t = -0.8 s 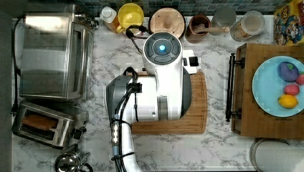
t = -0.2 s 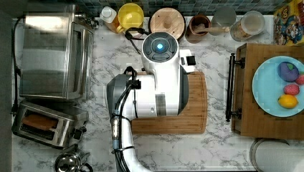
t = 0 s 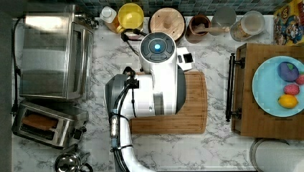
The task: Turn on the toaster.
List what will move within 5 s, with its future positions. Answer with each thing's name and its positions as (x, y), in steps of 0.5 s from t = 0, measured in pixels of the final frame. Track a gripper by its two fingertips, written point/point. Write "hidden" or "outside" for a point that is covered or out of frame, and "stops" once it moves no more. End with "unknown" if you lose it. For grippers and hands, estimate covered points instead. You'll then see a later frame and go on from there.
gripper: (162, 79)/(158, 76) (152, 78)/(148, 76) (130, 84)/(125, 83) (107, 96)/(103, 95) (93, 114)/(88, 114) (82, 126)/(77, 127) (74, 130)/(69, 131) (74, 136)/(69, 136) (71, 132)/(67, 132) (77, 134)/(73, 135) (78, 133)/(74, 134)

